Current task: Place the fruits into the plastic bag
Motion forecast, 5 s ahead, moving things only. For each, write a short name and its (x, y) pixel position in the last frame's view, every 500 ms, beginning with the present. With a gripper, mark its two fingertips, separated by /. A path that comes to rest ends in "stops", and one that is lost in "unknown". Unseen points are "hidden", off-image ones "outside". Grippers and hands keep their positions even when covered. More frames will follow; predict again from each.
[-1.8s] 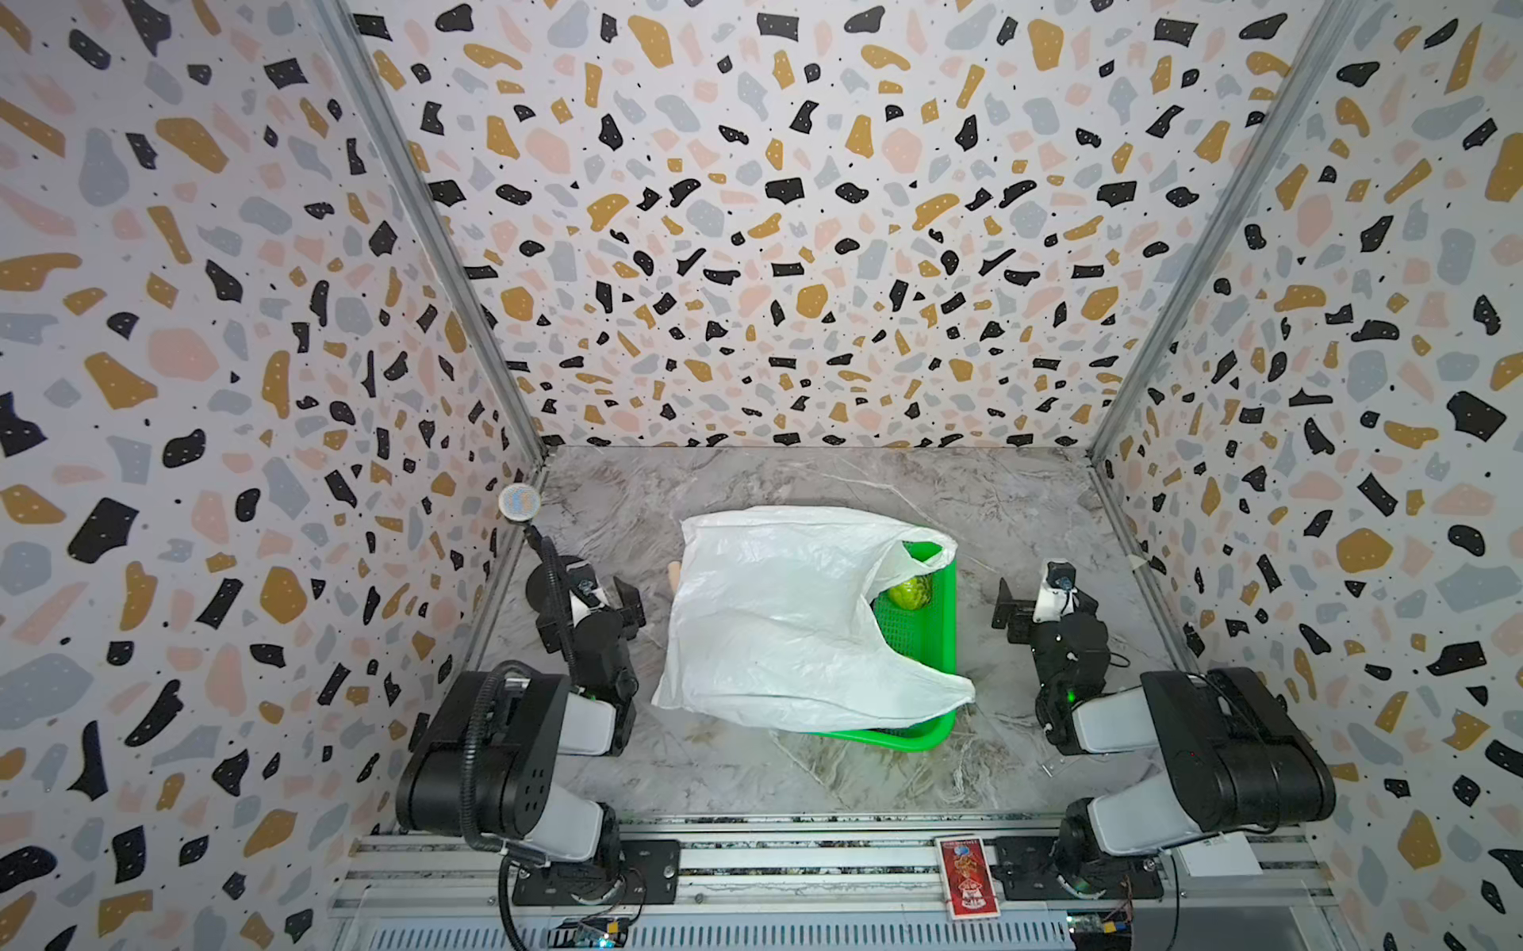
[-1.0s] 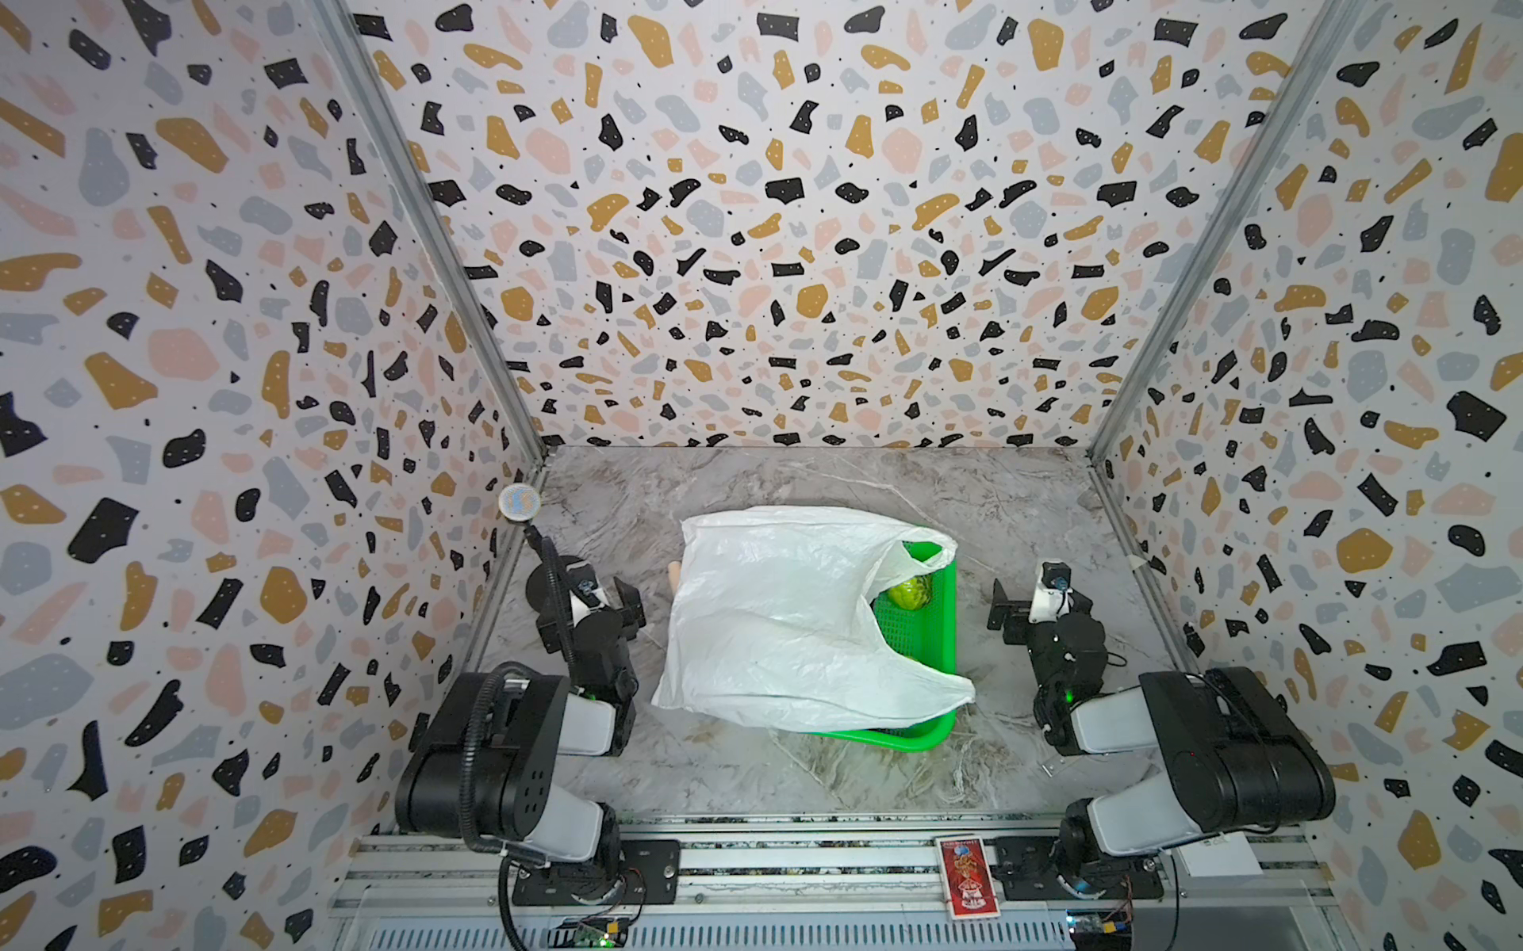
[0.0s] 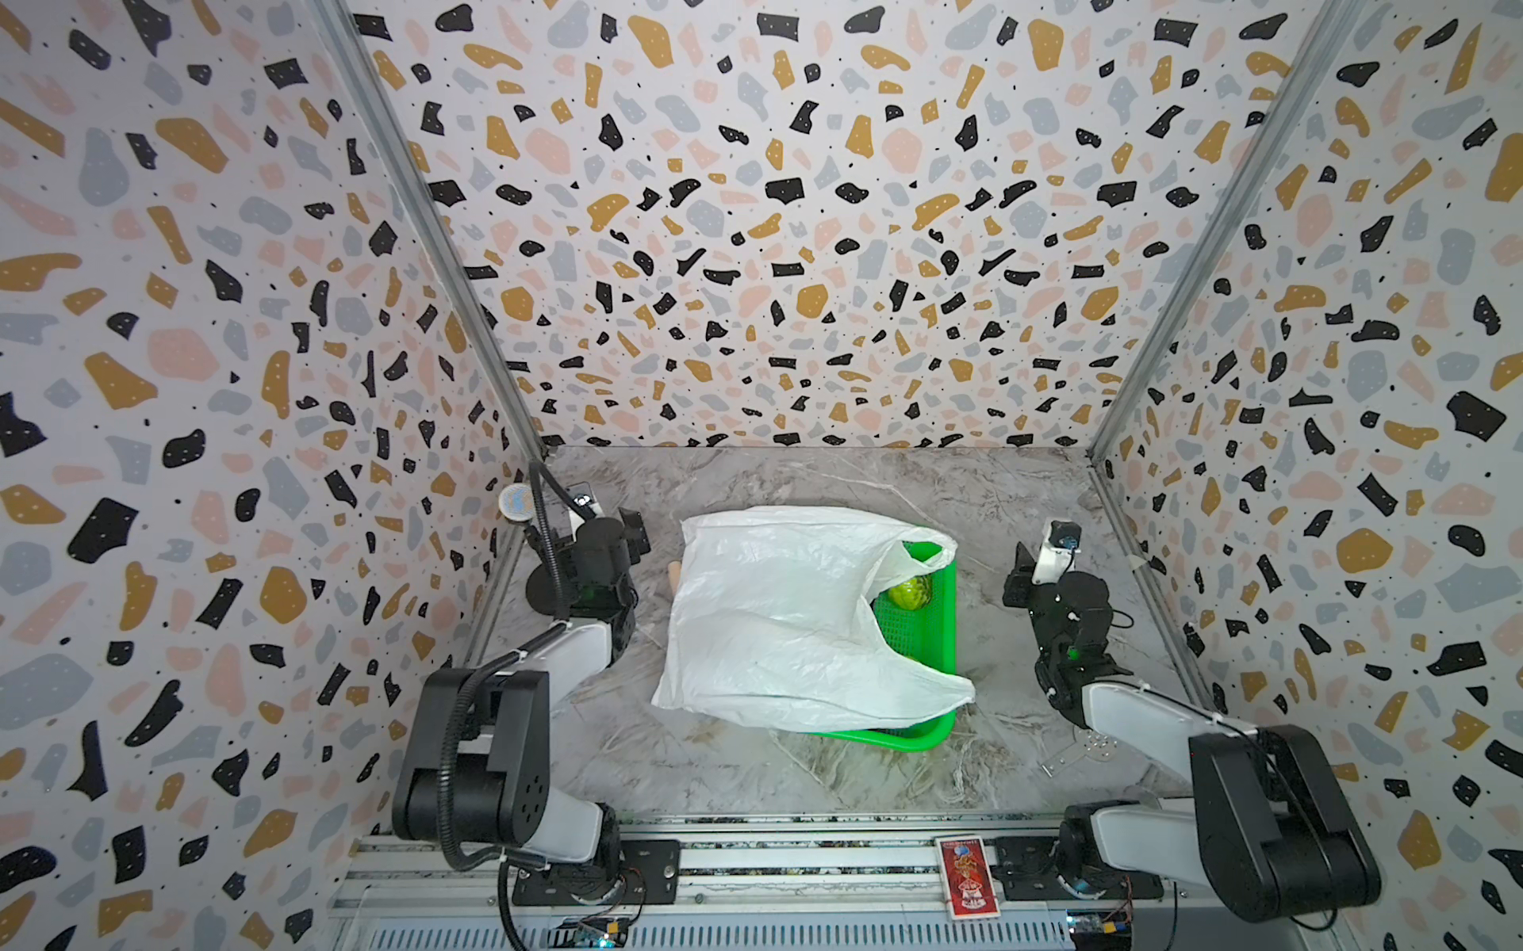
white plastic bag: (788, 621) (788, 621) (788, 621) (788, 621) (788, 624) (786, 599) (784, 579) (785, 569) (788, 557) (798, 530) (802, 520)
left gripper: (609, 514)/(635, 509) (746, 527)/(754, 552) (862, 558)/(856, 594) (927, 604)/(913, 625) (911, 607)/(898, 625) (842, 559)/(837, 568) (815, 528)/(812, 535) (810, 512)/(807, 519) (798, 498)/(796, 505) (773, 481)/(772, 489) (758, 473)/(758, 480)
right gripper: (1018, 542)/(1078, 549) (1027, 566)/(1075, 579) (1032, 582)/(1073, 598) (1030, 585)/(1073, 599) (1030, 587)/(1073, 601) (1007, 568)/(1047, 585) (911, 572)/(936, 601) (854, 574)/(873, 606) (851, 554)/(873, 586) (883, 529)/(897, 549) (917, 541)/(931, 568)

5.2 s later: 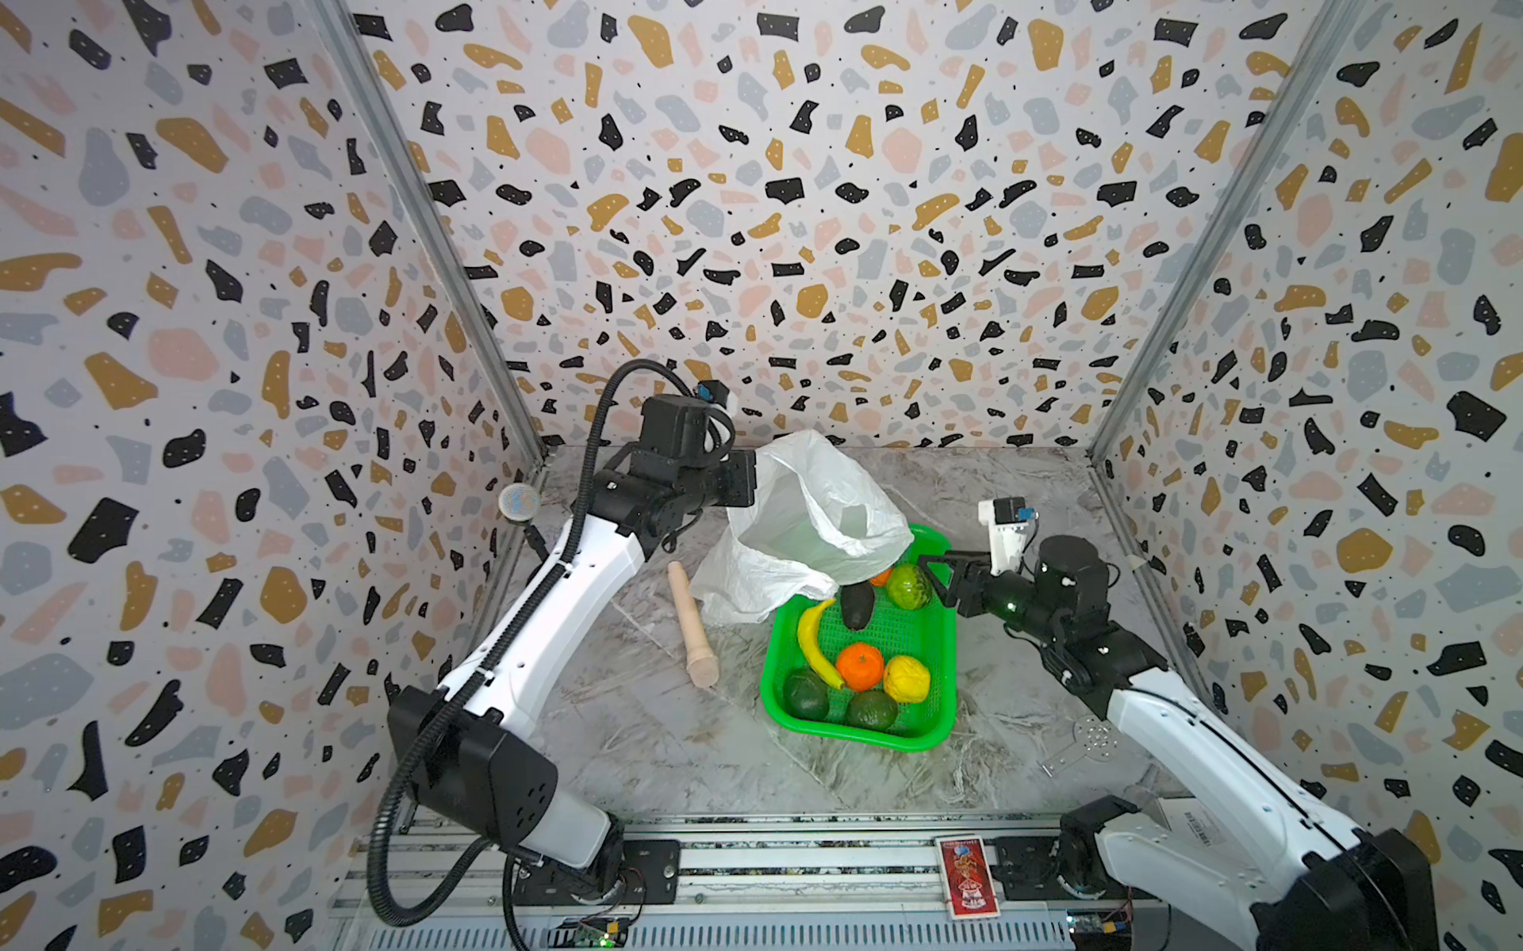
white plastic bag: (800, 525) (800, 528) (800, 528) (800, 528) (800, 528) (799, 531) (794, 534) (778, 542) (766, 533) (776, 528) (788, 530)
large orange: (859, 666) (859, 666) (859, 666) (859, 663) (857, 654) (881, 601) (866, 553) (783, 561) (804, 528) (788, 511) hidden
left gripper: (759, 473)/(759, 480) (761, 473)/(761, 480) (761, 473)/(761, 480) (761, 473)/(761, 480) (761, 475)/(761, 483) (762, 478)/(762, 485) (764, 481)/(764, 488) (764, 483)/(764, 490) (771, 485)/(771, 492) (778, 485)/(778, 492) (792, 476)/(792, 483)
right gripper: (919, 556)/(940, 597) (857, 659)/(878, 687) (842, 656)/(861, 689) (840, 647)/(857, 685) (840, 640)/(857, 680) (868, 599)/(878, 629) (849, 561)/(873, 580) (766, 575)/(797, 590) (788, 535)/(811, 549) (769, 514)/(790, 535) (795, 523)/(821, 547)

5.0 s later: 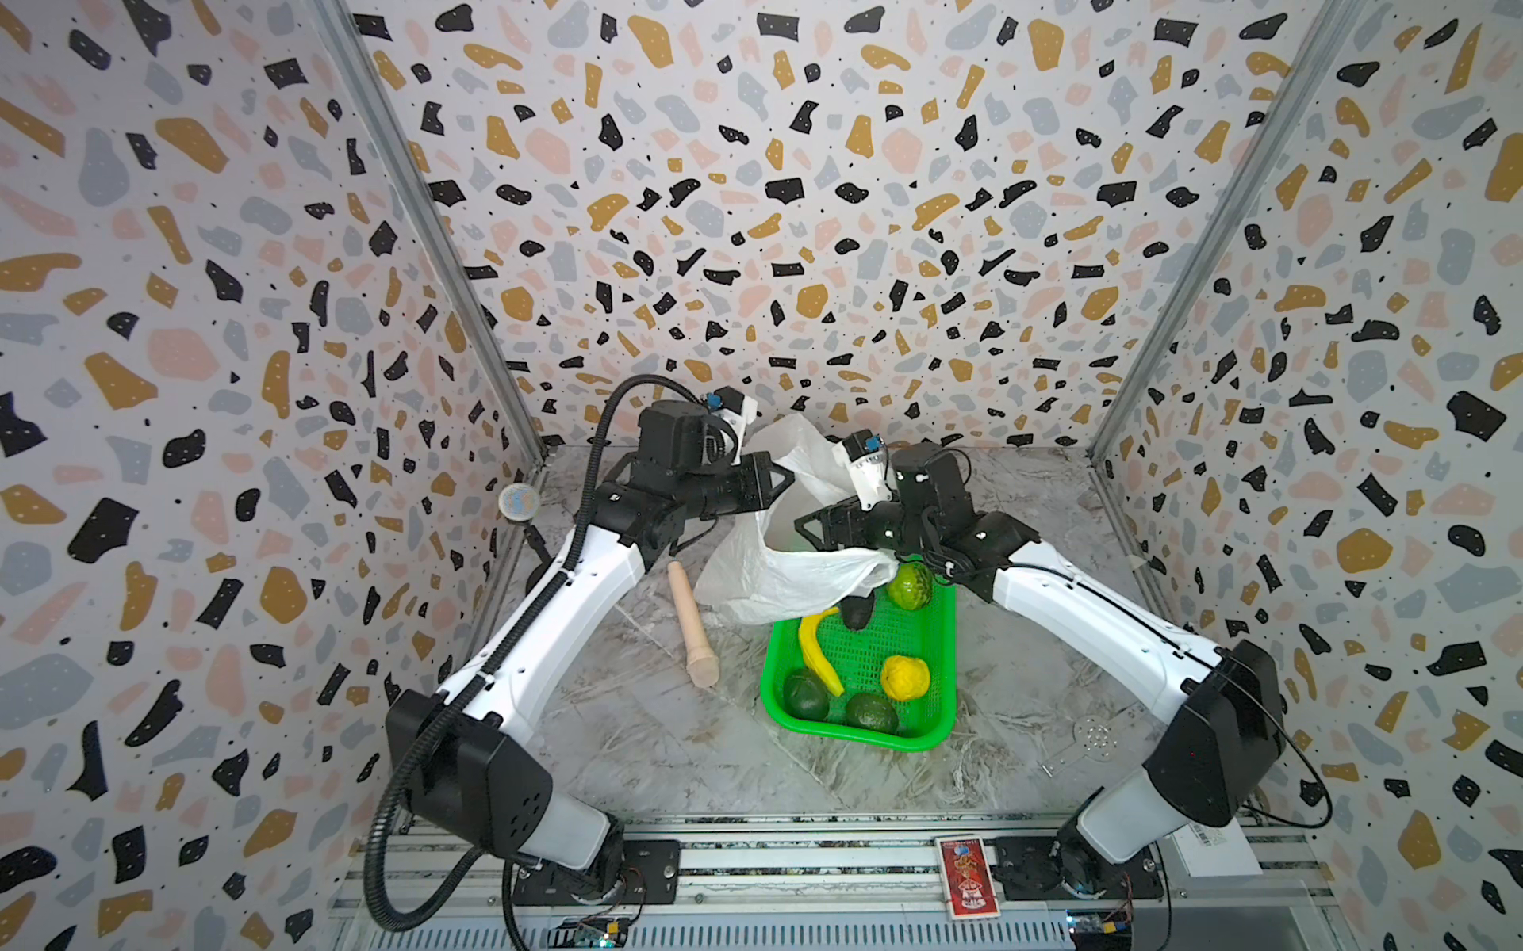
left gripper: (792, 475)/(792, 483) (783, 473)/(783, 480) (772, 479)/(772, 486) (773, 483)/(773, 490) (778, 490)/(778, 497) (783, 496)/(783, 503) (787, 499)/(787, 506) (789, 503)/(789, 510) stops
right gripper: (795, 523)/(821, 547) (885, 533)/(904, 575) (899, 598)/(920, 645) (885, 587)/(903, 631) (850, 566)/(866, 603) (833, 549)/(860, 588) (827, 558)/(857, 592) (837, 560)/(858, 579) (864, 517)/(873, 531) (886, 463)/(891, 471) (909, 445)/(917, 464)

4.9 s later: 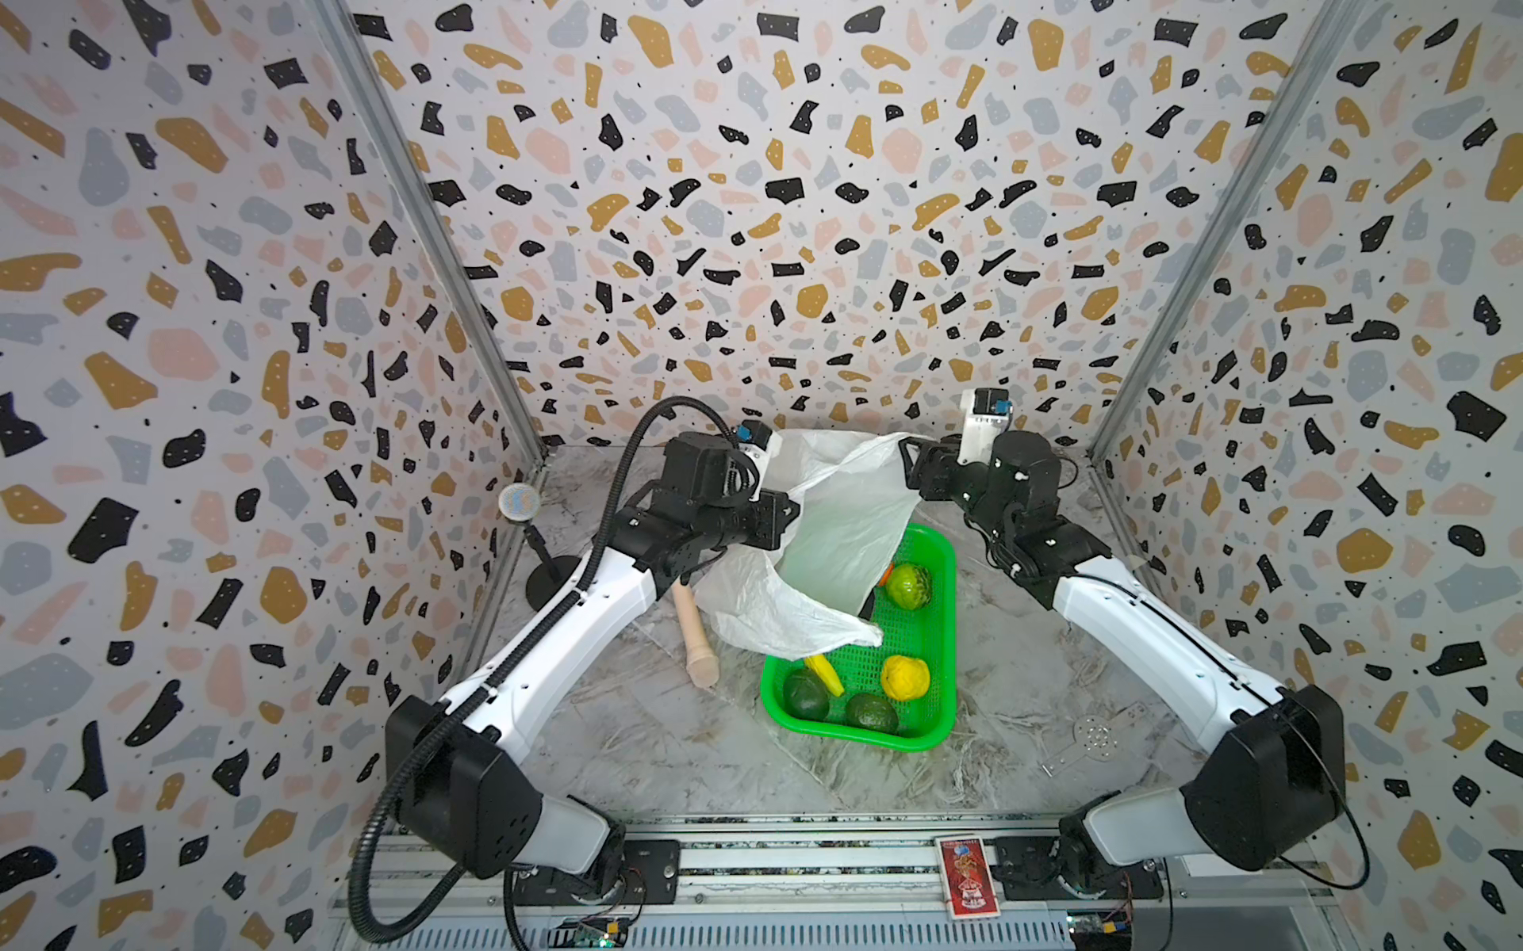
yellow lemon: (904, 678) (904, 678) (904, 678) hidden hidden (910, 682) (912, 650) (889, 581) (826, 556) hidden hidden
right gripper: (899, 442)/(904, 449) (947, 456)/(966, 523) (883, 632)/(911, 673) (880, 653)/(905, 691) (875, 670)/(902, 702) (873, 674)/(902, 704) (884, 644)/(911, 670) (868, 580)/(896, 603) (806, 550)/(834, 579) (791, 491)/(808, 525) (822, 504)/(846, 547)

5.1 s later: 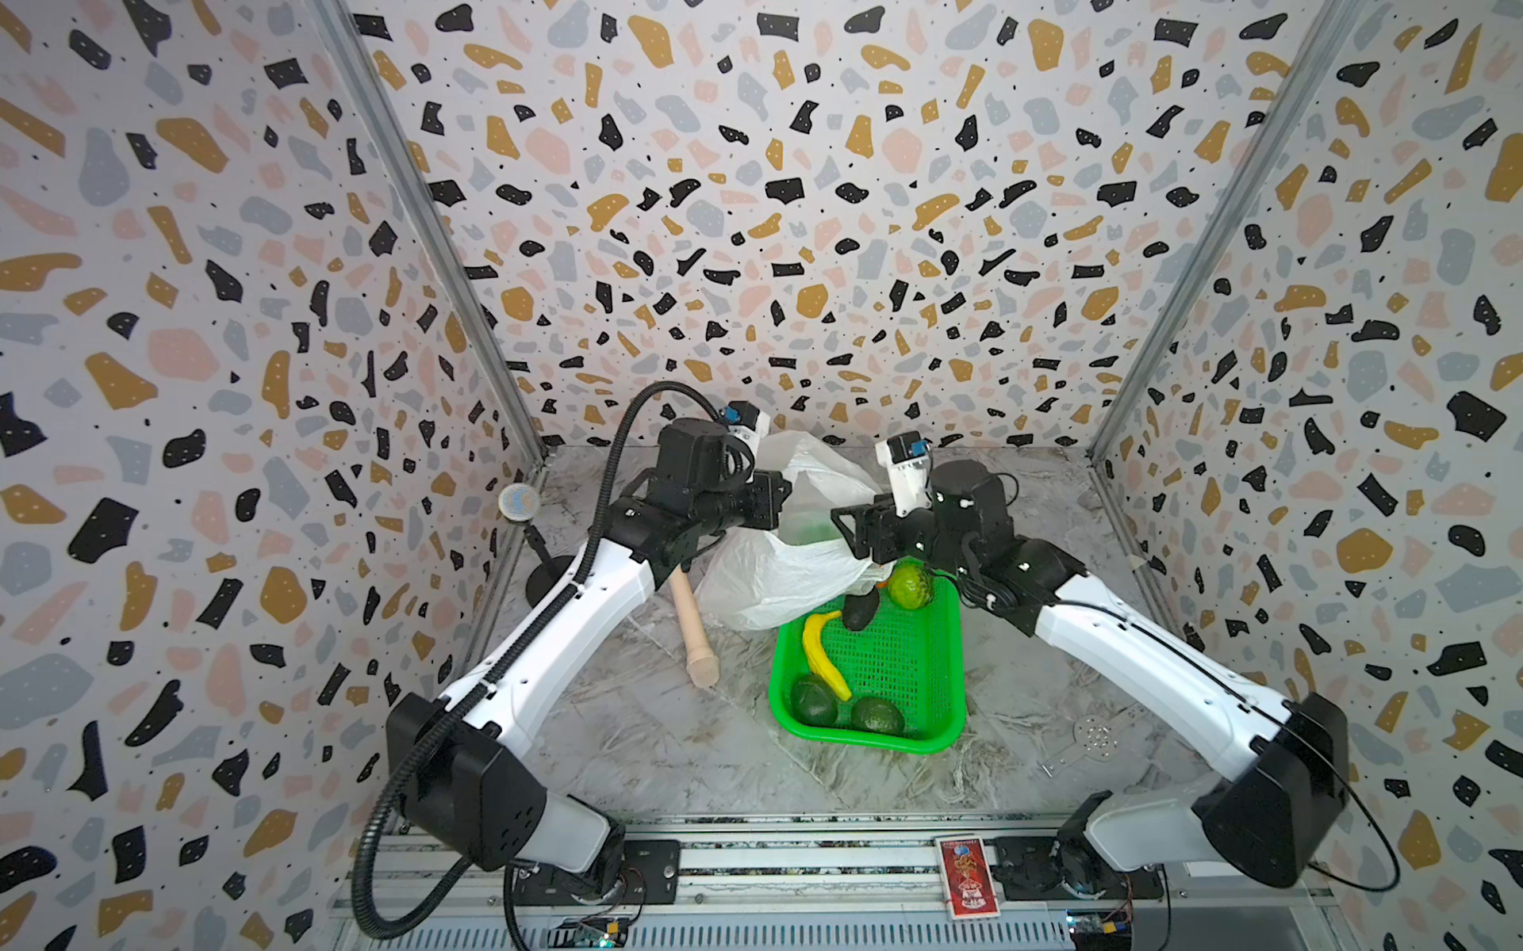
white plastic bag: (795, 537) (796, 536) (797, 535) (802, 530) (773, 518) (745, 542) (760, 550) stops
yellow lemon: hidden hidden hidden hidden hidden (752, 514) (775, 540) stops
left gripper: (790, 485)/(790, 492) (790, 485)/(790, 492) (790, 485)/(790, 492) (790, 485)/(790, 492) (738, 483)/(738, 490) (709, 485)/(709, 492) stops
right gripper: (830, 511)/(857, 556) (848, 538)/(873, 578) (865, 565)/(889, 600) (880, 528)/(885, 537) (802, 430)/(807, 437) (764, 530)/(769, 537) (811, 568)/(820, 583) (914, 532)/(943, 584) (836, 636)/(873, 676) (802, 681)/(836, 715) (799, 692)/(830, 721)

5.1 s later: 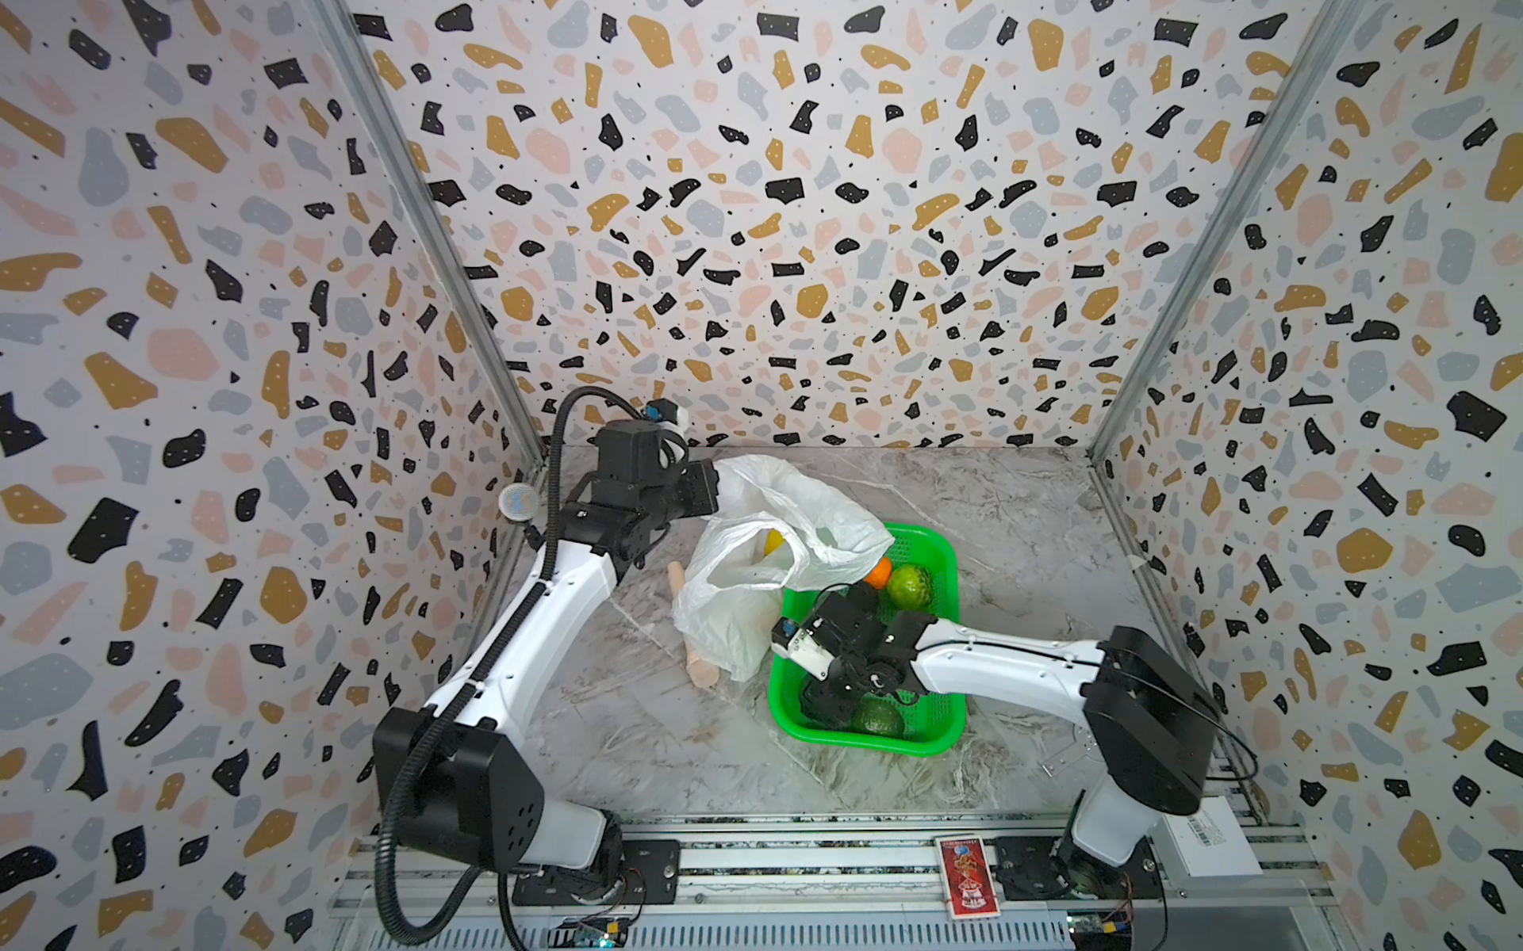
dark green avocado: (819, 701) (873, 557) (778, 505) (759, 525) hidden hidden hidden hidden hidden hidden hidden
yellow banana: hidden (821, 651) (821, 651) (821, 651) (821, 651) (821, 651) (821, 651) (825, 648) (838, 636) (903, 531) (838, 499)
right gripper: (800, 692)/(830, 720) (850, 569)/(883, 581) (760, 518)/(793, 528) (748, 531)/(777, 546) (750, 506)/(779, 538) (818, 531)/(845, 570) (843, 607)/(874, 644) (814, 653)/(837, 679) (835, 643)/(850, 659) (892, 558)/(909, 566) (830, 533)/(847, 542)

